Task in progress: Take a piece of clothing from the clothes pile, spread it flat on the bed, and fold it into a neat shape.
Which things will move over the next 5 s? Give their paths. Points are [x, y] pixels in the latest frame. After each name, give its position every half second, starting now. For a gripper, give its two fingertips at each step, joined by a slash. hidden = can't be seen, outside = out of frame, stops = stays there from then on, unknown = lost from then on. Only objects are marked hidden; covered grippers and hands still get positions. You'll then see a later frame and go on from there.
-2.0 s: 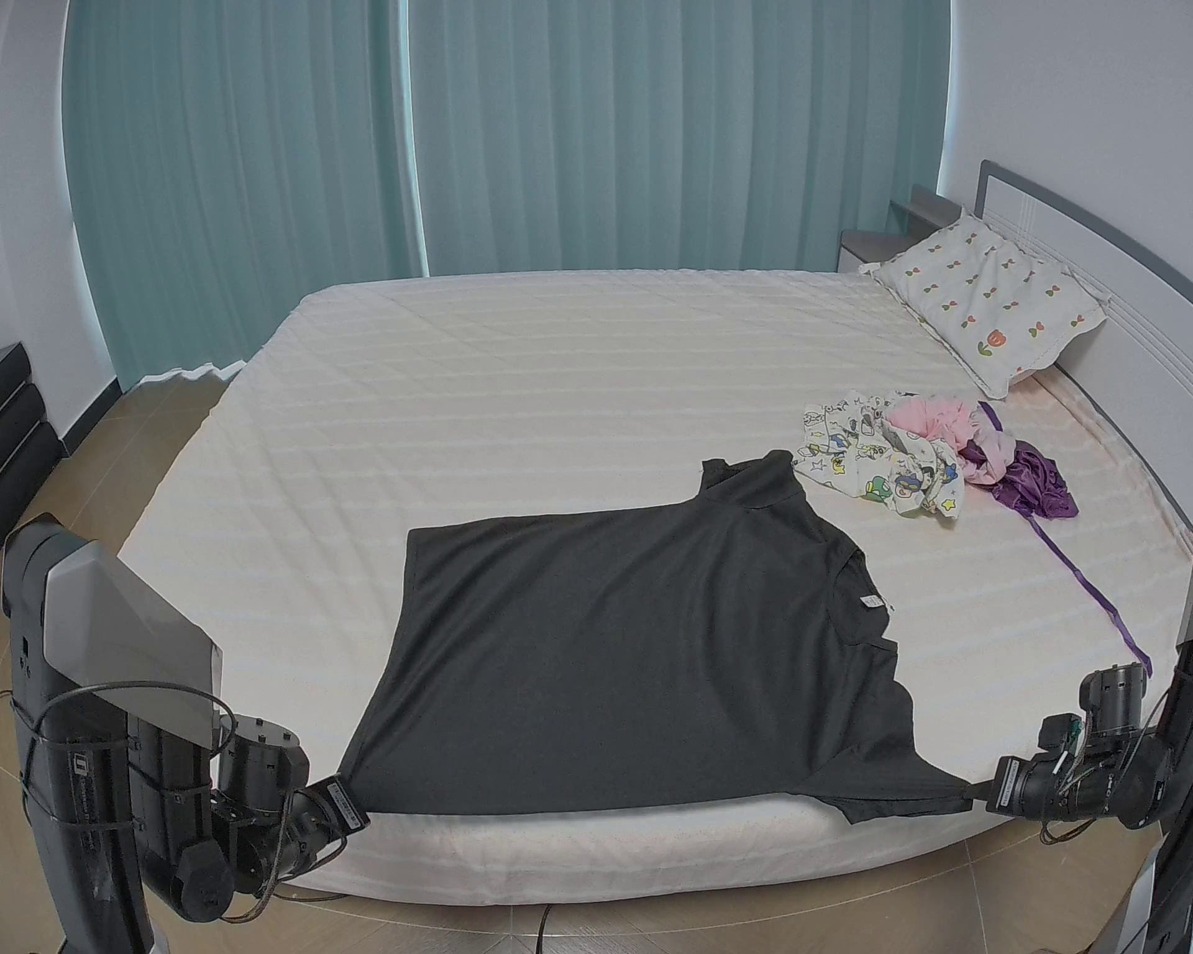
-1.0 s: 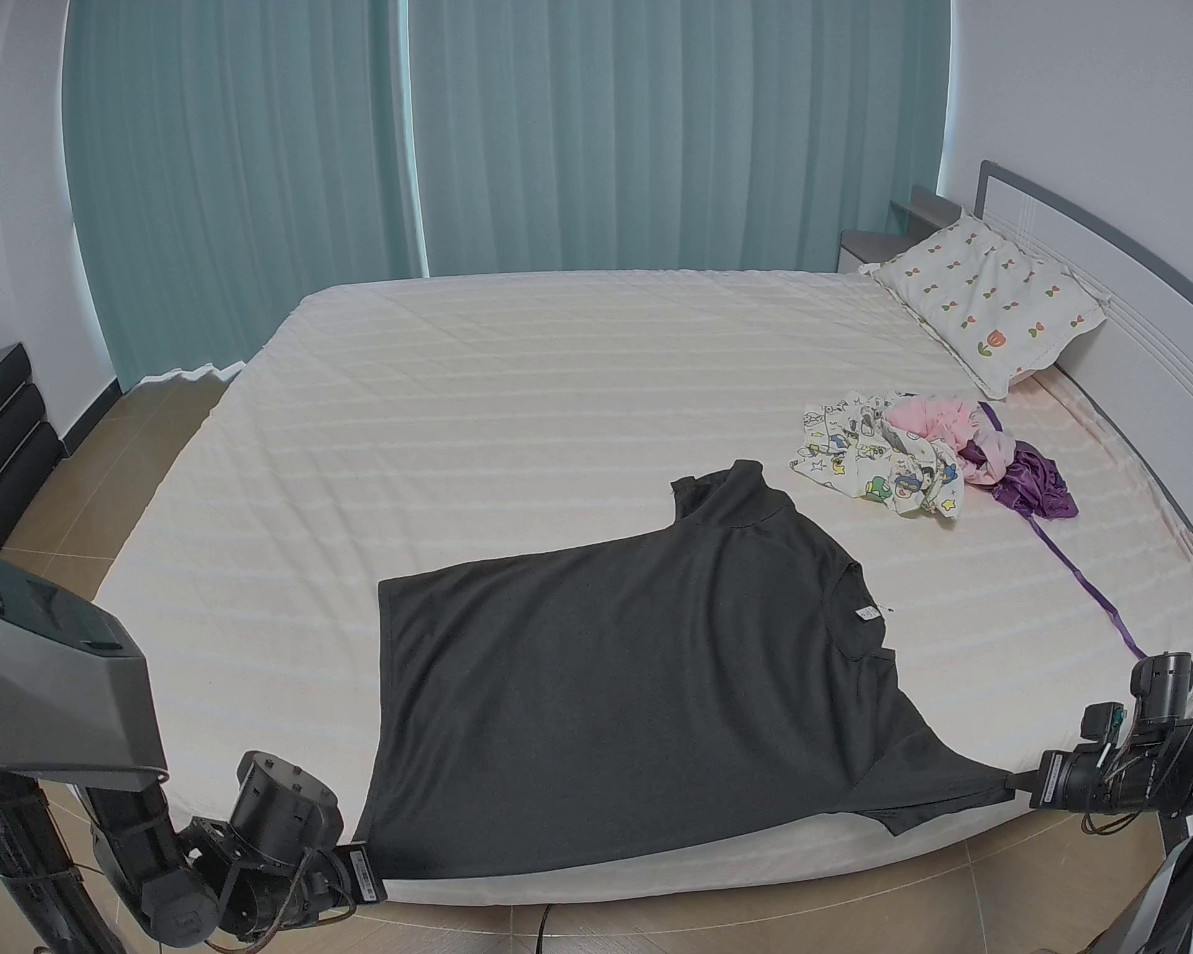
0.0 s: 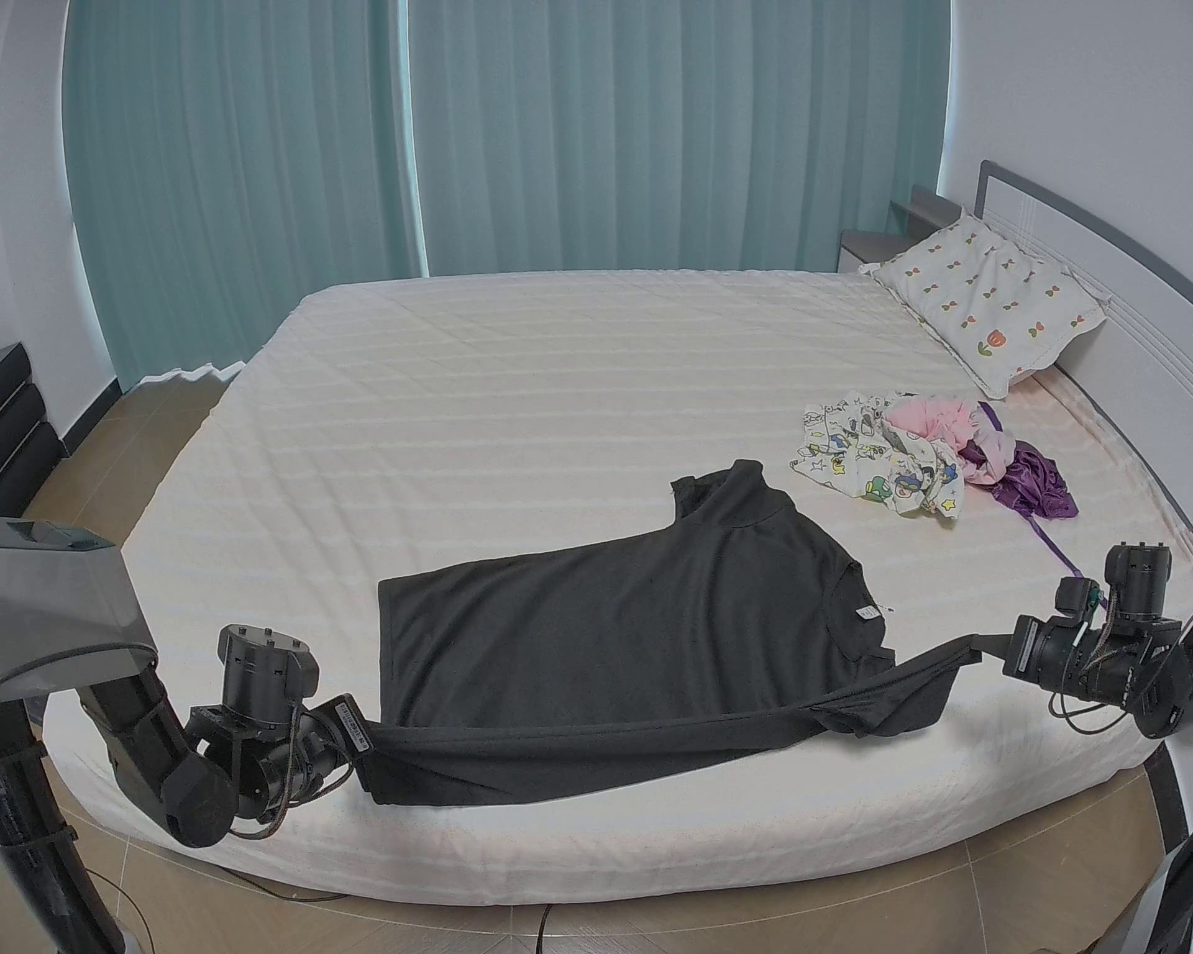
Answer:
robot's left gripper: [347, 726]/[352, 724] [358, 698]/[363, 695] [374, 687]/[378, 685] [381, 690]/[386, 688] [364, 701]/[407, 677] [327, 710]/[387, 667] [329, 713]/[374, 652] [331, 729]/[376, 669] stops
robot's right gripper: [977, 640]/[980, 641] [954, 615]/[957, 616] [930, 606]/[933, 607] [903, 604]/[906, 605] [893, 596]/[899, 600] [869, 578]/[907, 622] [820, 591]/[863, 639] [811, 604]/[855, 650] [838, 625]/[841, 628] [844, 611]/[846, 613] [808, 595]/[857, 642]

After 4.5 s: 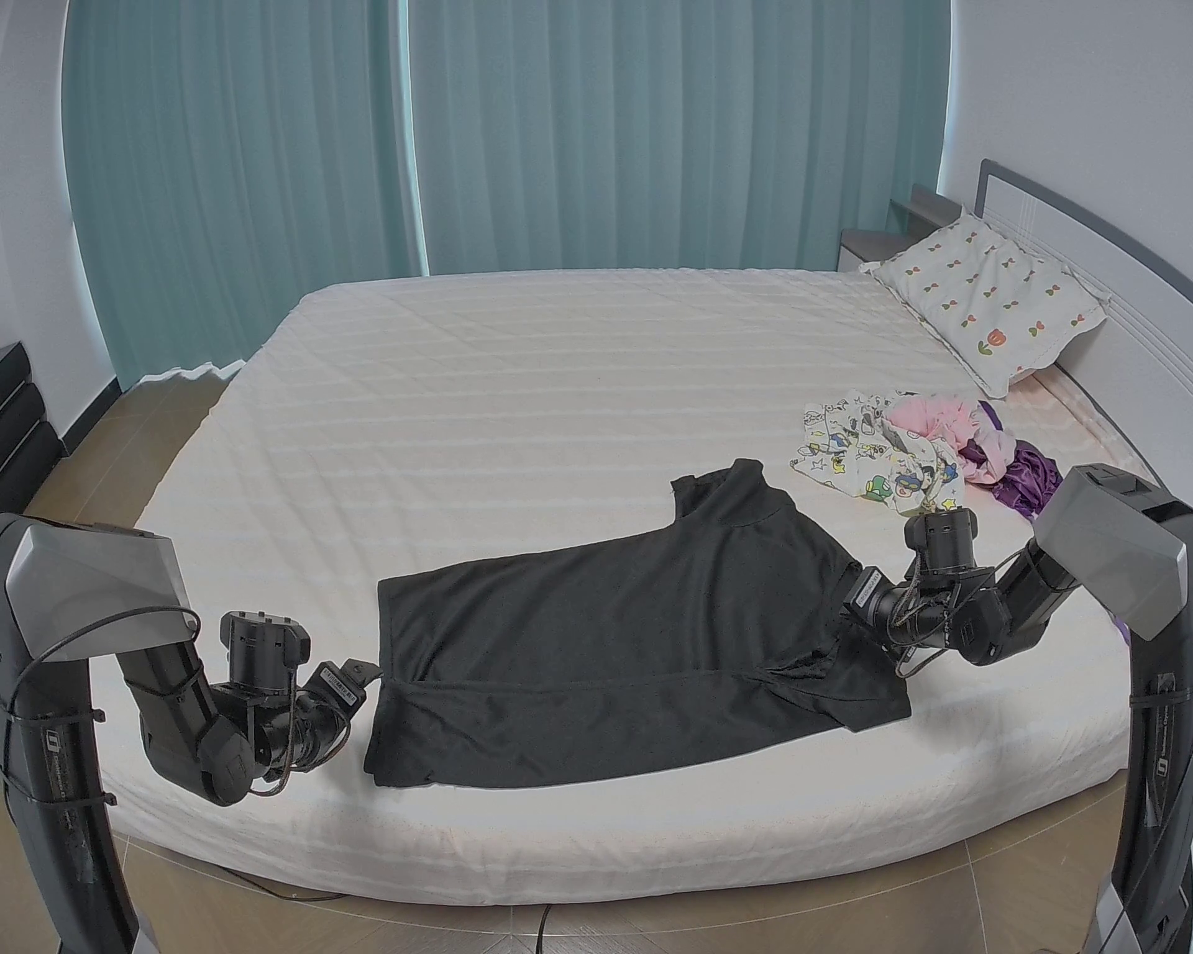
black T-shirt: [647, 647] [647, 647] [647, 647] [647, 647] [647, 647] [647, 647] [647, 647] [647, 647] [647, 647] [647, 647] [647, 677]
robot's left gripper: [331, 732]/[377, 672] [332, 730]/[377, 670] [333, 734]/[379, 675] [333, 735]/[379, 675] [333, 735]/[379, 675] [333, 736]/[379, 677] [333, 736]/[379, 677] [333, 736]/[378, 677] [333, 736]/[379, 677] [337, 730]/[387, 677] [342, 750]/[396, 701]
robot's right gripper: [844, 611]/[846, 613] [808, 595]/[857, 642] [827, 621]/[830, 624] [842, 613]/[845, 615] [855, 639]/[858, 642] [839, 676]/[891, 714] [855, 639]/[912, 690] [836, 630]/[891, 681] [826, 640]/[878, 693] [846, 612]/[886, 673] [849, 615]/[888, 676]

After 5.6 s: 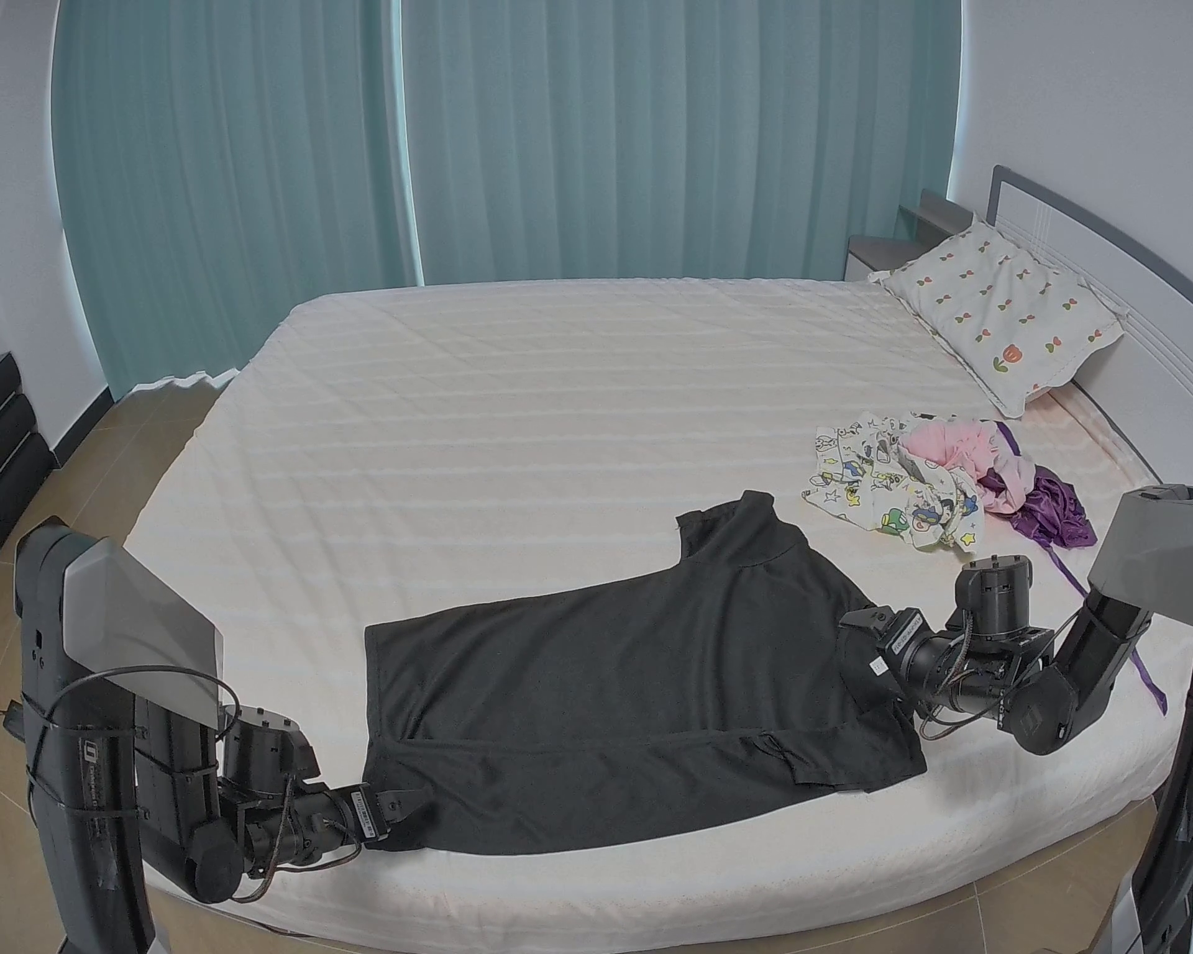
robot's left gripper: [346, 811]/[418, 796] [363, 820]/[368, 820] [350, 845]/[356, 845] [308, 793]/[382, 784] [363, 763]/[433, 749] [366, 757]/[422, 748] [382, 761]/[386, 760] [373, 747]/[376, 746] stops
robot's right gripper: [846, 620]/[887, 681] [845, 622]/[886, 683] [844, 622]/[886, 683] [844, 622]/[886, 682] [844, 635]/[889, 690] [843, 646]/[891, 697] [848, 639]/[896, 690] [859, 626]/[908, 672] [854, 671]/[912, 686] [856, 684]/[909, 692] [865, 704]/[878, 705]

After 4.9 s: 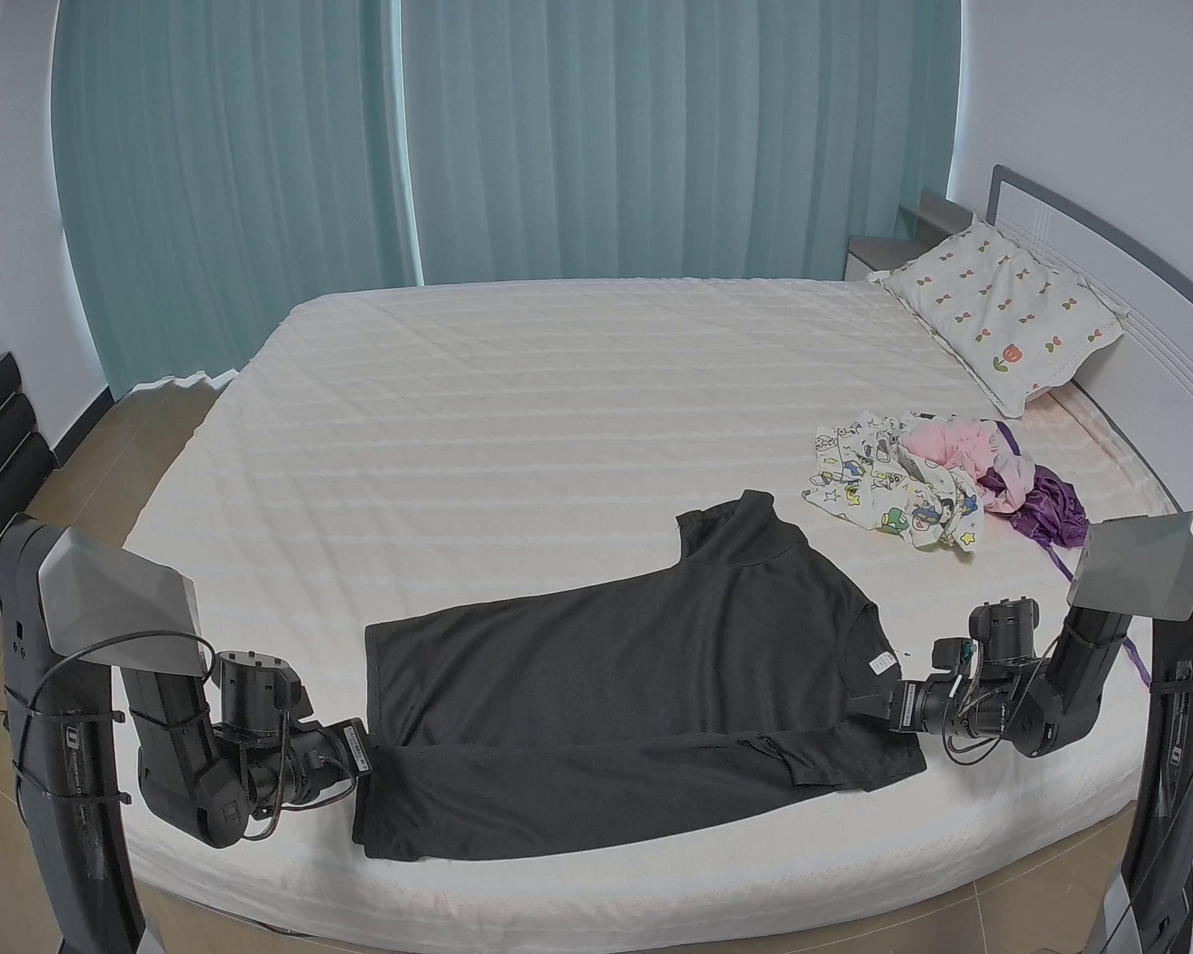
black T-shirt: [647, 697] [647, 697] [645, 693] [644, 691] [643, 689] [643, 689] [644, 689] [637, 689] [601, 695] [589, 720] [582, 736]
robot's left gripper: [370, 740]/[373, 739] [359, 734]/[362, 733] [350, 731]/[353, 730] [351, 735]/[355, 734] [357, 742]/[361, 741] [335, 756]/[396, 738] [328, 739]/[391, 707] [342, 757]/[401, 715] [351, 767]/[408, 721] [345, 759]/[401, 713] [313, 718]/[363, 667]
robot's right gripper: [853, 701]/[887, 703] [887, 695]/[890, 695] [896, 669]/[899, 670] [893, 656]/[896, 657] [892, 654]/[894, 655] [872, 654]/[906, 666] [909, 630]/[946, 669] [901, 633]/[929, 685] [894, 646]/[924, 697] [884, 658]/[915, 707] [884, 659]/[916, 708]

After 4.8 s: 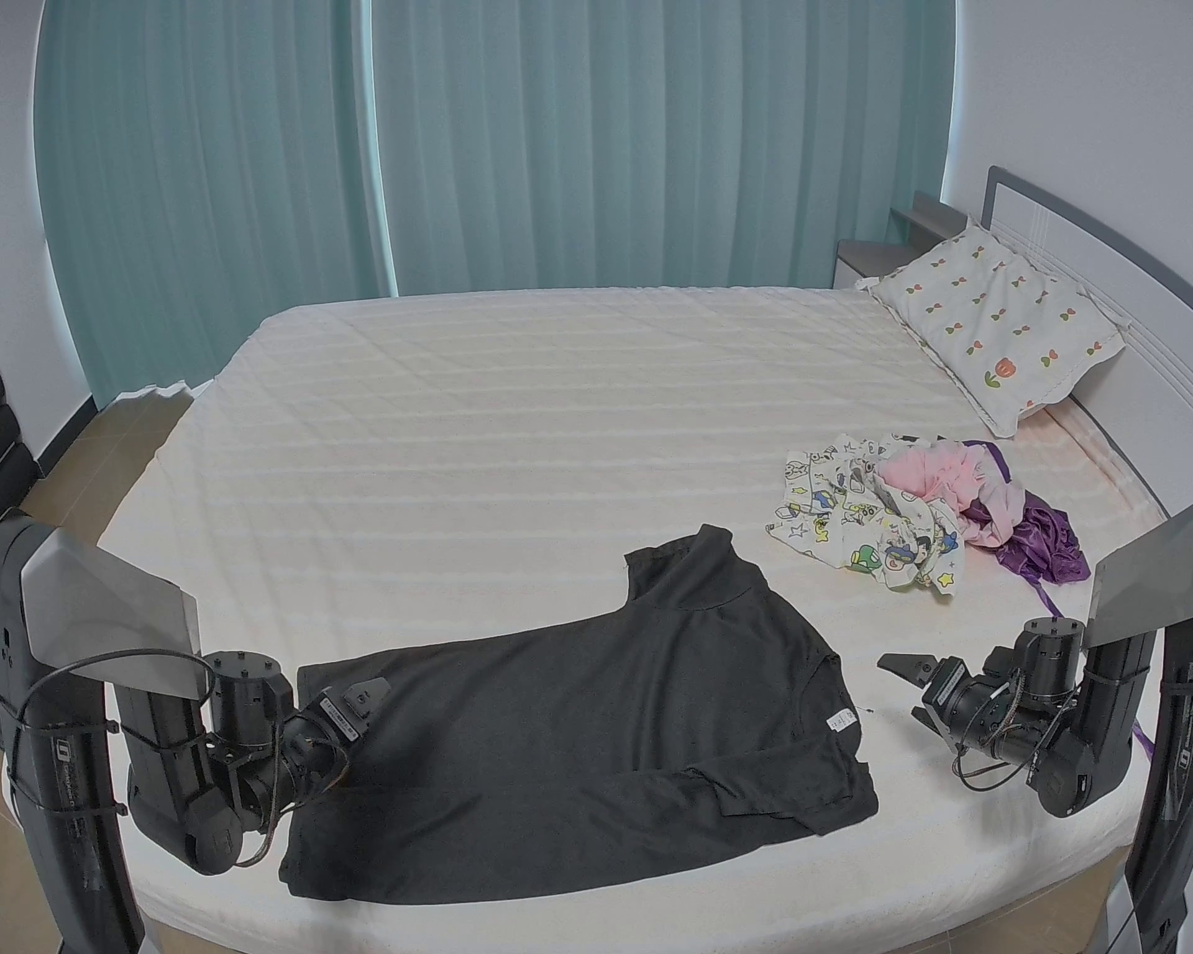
robot's left gripper: [328, 735]/[382, 686] [296, 701]/[348, 653] [299, 660]/[356, 621] [298, 673]/[357, 640] [281, 667]/[339, 634] [294, 675]/[347, 644] [297, 676]/[350, 647] [314, 665]/[317, 663] [306, 660]/[309, 658] [303, 666]/[306, 664] [303, 671]/[305, 669]
robot's right gripper: [883, 659]/[915, 709] [883, 659]/[915, 708] [883, 659]/[915, 708] [875, 676]/[908, 724] [874, 679]/[907, 727] [872, 682]/[906, 729] [871, 683]/[905, 730] [868, 660]/[904, 703] [810, 582]/[858, 609] [748, 566]/[804, 580] [727, 564]/[779, 578]

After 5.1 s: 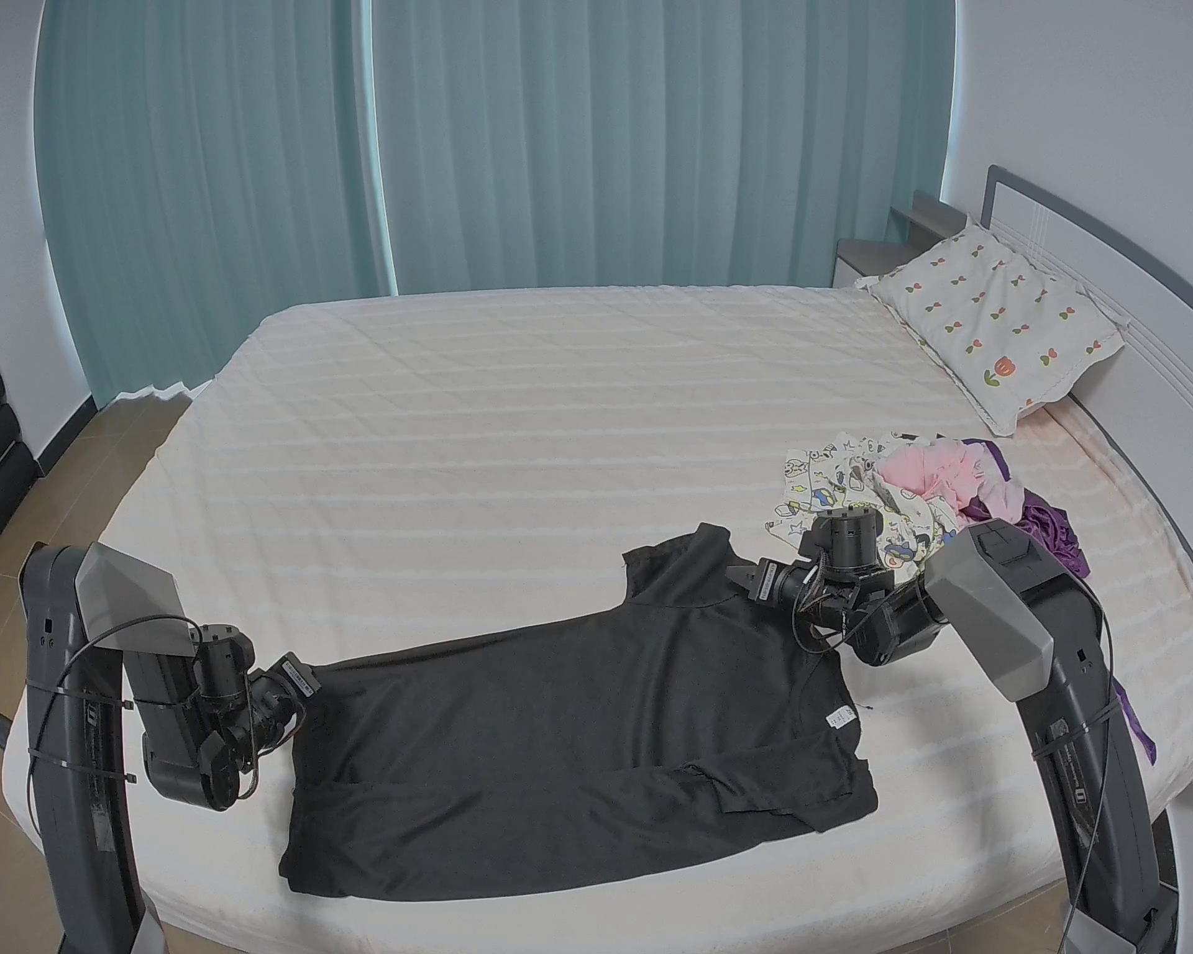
black T-shirt: [582, 736] [578, 732] [574, 725] [572, 728] [569, 737] [573, 753] [577, 768] stops
robot's left gripper: [303, 671]/[306, 669] [298, 656]/[300, 654] [288, 642]/[290, 640] [283, 644]/[286, 642] [269, 639]/[273, 637] [275, 698]/[278, 696] [290, 763]/[294, 762] [255, 787]/[317, 766] [251, 750]/[289, 695] [278, 744]/[316, 687] [279, 748]/[317, 691]
robot's right gripper: [732, 570]/[770, 581] [770, 569]/[773, 570] [781, 546]/[784, 547] [794, 560]/[797, 561] [800, 583]/[804, 584] [814, 648]/[818, 648] [823, 707]/[830, 708] [806, 679]/[865, 687] [772, 653]/[831, 666] [753, 672]/[815, 685] [788, 699]/[792, 699]

